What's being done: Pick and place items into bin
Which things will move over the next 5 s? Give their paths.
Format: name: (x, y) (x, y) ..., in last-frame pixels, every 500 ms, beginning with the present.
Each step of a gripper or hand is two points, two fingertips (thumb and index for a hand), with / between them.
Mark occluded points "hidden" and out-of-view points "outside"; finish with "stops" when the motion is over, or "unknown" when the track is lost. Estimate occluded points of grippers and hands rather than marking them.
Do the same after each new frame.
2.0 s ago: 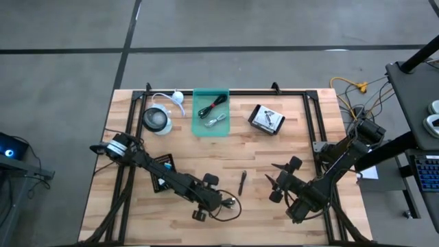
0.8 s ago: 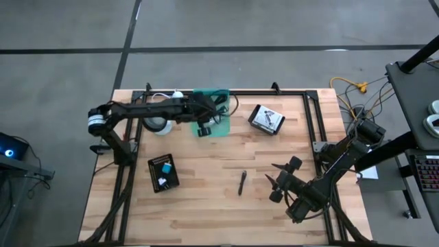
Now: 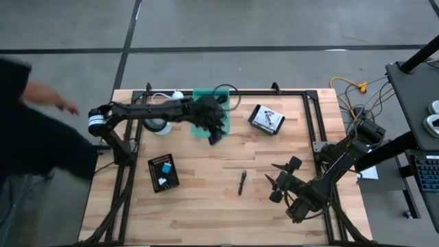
slim folded black cable: (242, 183) (242, 183) (242, 183) (242, 183) (238, 180) (234, 176) (226, 169) (221, 154) (216, 139) (213, 129) (213, 129)
passerby's right hand: (63, 110)/(74, 114) (53, 67)/(65, 68) outside outside outside outside outside outside outside outside outside
robot's left gripper: (225, 125)/(227, 132) (237, 160)/(238, 167) (222, 144)/(224, 152) (209, 126)/(212, 134) (206, 127)/(209, 135) (206, 127)/(209, 136) (206, 127)/(209, 136) (205, 123)/(208, 132) (205, 123)/(207, 132) (197, 122)/(199, 130) (180, 132)/(181, 132)
robot's right gripper: (265, 174)/(271, 165) (265, 173)/(270, 164) (253, 175)/(254, 165) (249, 191)/(243, 182) (245, 183)/(239, 175) (243, 177)/(240, 173) (229, 169)/(229, 168) (215, 134)/(215, 133) (215, 115)/(217, 109) (222, 127)/(222, 119) (249, 137)/(250, 134)

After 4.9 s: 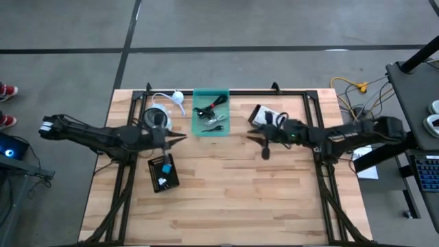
passerby's left hand: outside outside outside outside (7, 82)/(16, 89) (29, 108)/(38, 114) (31, 159)/(40, 163) outside outside outside outside
robot's left gripper: (185, 133)/(185, 133) (168, 141)/(168, 141) (170, 147)/(170, 147) (170, 146)/(170, 146) (171, 150)/(171, 150) stops
robot's right gripper: (245, 136)/(245, 133) (260, 134)/(260, 132) (263, 136)/(263, 135) (267, 141)/(267, 139) (274, 145)/(274, 143) stops

